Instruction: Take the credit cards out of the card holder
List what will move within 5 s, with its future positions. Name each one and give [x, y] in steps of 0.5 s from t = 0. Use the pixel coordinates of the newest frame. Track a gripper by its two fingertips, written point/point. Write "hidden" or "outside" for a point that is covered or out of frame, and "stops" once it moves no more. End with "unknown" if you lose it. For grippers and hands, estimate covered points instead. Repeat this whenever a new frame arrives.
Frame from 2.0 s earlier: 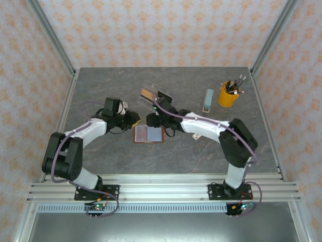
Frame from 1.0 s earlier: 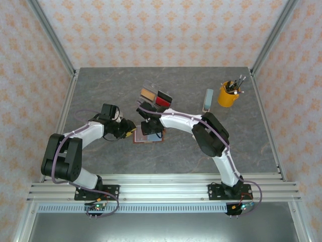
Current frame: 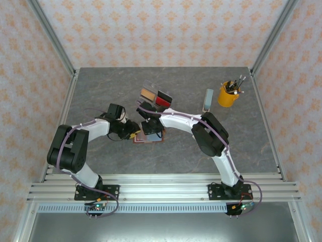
brown card holder: [149, 135] [149, 135] [149, 135] [153, 136] [158, 138] [163, 140] [168, 142] [166, 141] [165, 140] [164, 140] [161, 139]
red credit card: [142, 133] [142, 133] [142, 133] [146, 134] [151, 136] [155, 138] [159, 140] [158, 138] [157, 138] [155, 138] [153, 139]
robot's left gripper: [136, 134]/[140, 131] [138, 131]/[141, 129] [140, 129]/[143, 127] [145, 128]/[148, 126] [157, 133]/[161, 130] [167, 133]/[170, 130] [173, 140]/[177, 138] [160, 129]/[165, 127] [141, 131]/[145, 128] [138, 132]/[143, 129] [140, 136]/[144, 134]
robot's right gripper: [148, 132]/[152, 131] [148, 132]/[152, 131] [148, 132]/[153, 131] [151, 126]/[157, 125] [161, 118]/[167, 118] [171, 112]/[178, 114] [176, 112]/[183, 114] [172, 120]/[178, 122] [163, 132]/[167, 133] [157, 131]/[160, 132] [154, 132]/[157, 133]

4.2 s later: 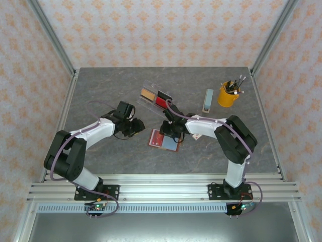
robot's left gripper: [139, 131]/[143, 129] [138, 133]/[142, 130] [144, 138]/[147, 136] [146, 138]/[148, 137] stops
robot's right gripper: [162, 133]/[166, 134] [154, 130]/[157, 131] [155, 133]/[158, 134] [156, 135]/[158, 135] [157, 136]/[159, 137] [158, 137]/[159, 137] [159, 137]/[159, 137] [160, 137]/[160, 137] [159, 136]/[161, 137] stops

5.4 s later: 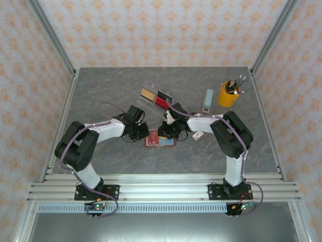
red credit card: [153, 137] [153, 137] [153, 137] [153, 137] [153, 137] [153, 137] [153, 137] [155, 137] [157, 137] [158, 137] [161, 136]

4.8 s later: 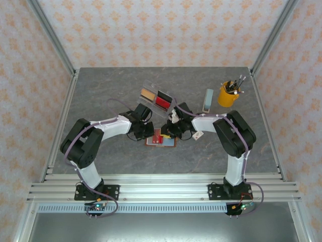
red credit card: [158, 136] [165, 136] [168, 116] [167, 104] [164, 102] stops
robot's left gripper: [151, 136]/[152, 135] [149, 135]/[153, 134] [127, 124]/[138, 118] [106, 125]/[123, 118] [103, 127]/[121, 121] [103, 128]/[121, 121] [104, 128]/[121, 122] [105, 129]/[122, 122] [106, 129]/[123, 123] [109, 130]/[125, 123] [112, 132]/[128, 124]
robot's right gripper: [160, 135]/[162, 136] [168, 134]/[168, 134] [173, 118]/[173, 118] [167, 97]/[167, 97] [165, 100]/[165, 100] [164, 97]/[164, 97] [164, 98]/[164, 98] [163, 100]/[165, 98] [165, 102]/[171, 99] [158, 133]/[166, 132] [156, 134]/[163, 134]

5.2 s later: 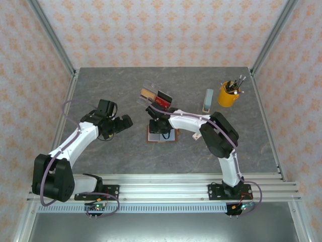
brown card holder: [163, 134] [164, 134] [162, 133] [160, 131] [158, 131] [158, 131] [158, 131] [157, 131] [155, 131] stops
robot's left gripper: [114, 132]/[129, 124] [118, 133]/[132, 124] [126, 133]/[137, 127] [144, 136]/[148, 133] [144, 134]/[148, 132] [144, 135]/[148, 133] [145, 134]/[147, 133] [145, 134]/[146, 134] [143, 132]/[143, 132] [142, 132]/[144, 131] [143, 129]/[146, 129]

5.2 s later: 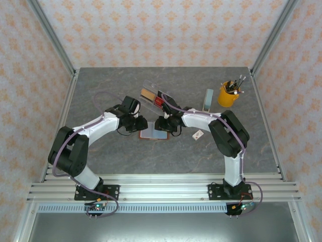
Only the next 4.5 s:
robot's left gripper: [142, 128]/[146, 127] [140, 132]/[147, 130] [142, 132]/[145, 131] [147, 129]/[150, 128] [150, 128]/[154, 126] [154, 130]/[158, 128] [154, 131]/[156, 130] [148, 131]/[150, 130] [144, 124]/[148, 123] [153, 130]/[155, 130]
robot's right gripper: [157, 129]/[162, 130] [156, 129]/[162, 130] [157, 129]/[162, 130] [156, 128]/[161, 130] [159, 128]/[165, 129] [161, 122]/[168, 125] [158, 122]/[162, 125] [162, 124]/[166, 126] [162, 121]/[166, 123] [160, 124]/[162, 125]

